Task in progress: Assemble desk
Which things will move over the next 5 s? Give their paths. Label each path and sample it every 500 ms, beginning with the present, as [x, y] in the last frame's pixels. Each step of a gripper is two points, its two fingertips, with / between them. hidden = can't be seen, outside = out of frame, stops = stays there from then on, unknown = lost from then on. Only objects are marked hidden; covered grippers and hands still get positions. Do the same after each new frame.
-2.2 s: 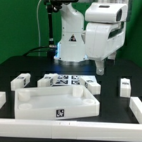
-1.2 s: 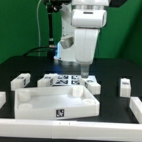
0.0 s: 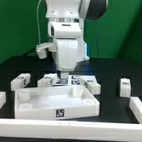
white desk tabletop: [56, 102] [56, 102] [56, 102] [52, 102] [53, 102] [61, 103] [73, 106] [80, 108] [91, 111] [93, 111] [95, 112]
gripper: [63, 83]/[59, 77] [63, 90]/[60, 83] [65, 96]/[63, 88] [63, 92]/[63, 92] [63, 92]/[63, 92] [78, 94]/[78, 94] [87, 96]/[87, 95] [94, 99]/[94, 98] [104, 101]/[103, 100] [105, 101]/[105, 100] [107, 100]/[104, 92]

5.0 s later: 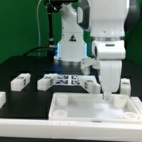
gripper: [107, 100]/[104, 92] [107, 87]/[107, 81] [108, 89]/[111, 83] [106, 86]/[122, 81] [108, 85]/[129, 82] [112, 84]/[135, 84] [114, 84]/[136, 84] [112, 84]/[135, 85] [113, 87]/[135, 87] [112, 88]/[134, 89] [117, 91]/[131, 92]

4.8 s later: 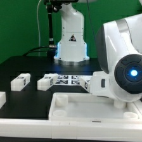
white desk leg: hidden hidden [125, 76] [125, 77] [129, 70] [130, 71] [135, 66] [129, 69] [129, 70] [132, 77] [133, 82]
gripper: [113, 91]/[134, 92] [119, 91]/[129, 92] [119, 79]/[129, 79] [120, 78]/[131, 76] [121, 69]/[132, 67] [123, 69]/[135, 67] [126, 51]/[140, 49] [121, 50]/[134, 48] [121, 49]/[135, 48] [126, 54]/[139, 54] [127, 61]/[139, 60]

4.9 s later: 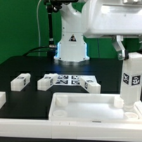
white desk leg: [133, 81] [134, 85] [134, 88] [135, 92] [136, 94] [136, 93] stops
gripper: [127, 59]/[139, 59] [128, 64]/[140, 63] [129, 67]/[141, 66] [130, 72]/[141, 71] [133, 73]/outside [126, 73]/outside [126, 68]/outside [126, 68]/outside [127, 74]/outside [124, 78]/outside [131, 77]/outside

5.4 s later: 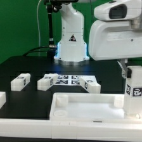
gripper: [130, 77]/outside [130, 76]/outside [133, 75]/outside [131, 74]/outside [126, 75]/outside [126, 77]/outside [129, 81]/outside [134, 80]/outside [133, 80]/outside [130, 80]/outside [128, 79]/outside

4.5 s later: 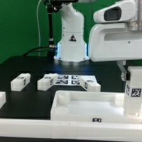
white desk tabletop: [96, 110] [96, 110] [96, 111] [96, 113] [96, 113] [96, 113] [96, 113] [96, 113] [96, 112] stops
white desk leg: [134, 93] [133, 93] [134, 93] [136, 94] [137, 94] [137, 94] [137, 94] [137, 94] [137, 93] [136, 93] [135, 94]
gripper: [130, 80]/outside [128, 79]/outside [127, 79]/[140, 80] [134, 79]/outside [138, 78]/outside [131, 77]/outside [127, 78]/outside [126, 79]/outside [129, 80]/outside [132, 80]/outside [129, 81]/outside

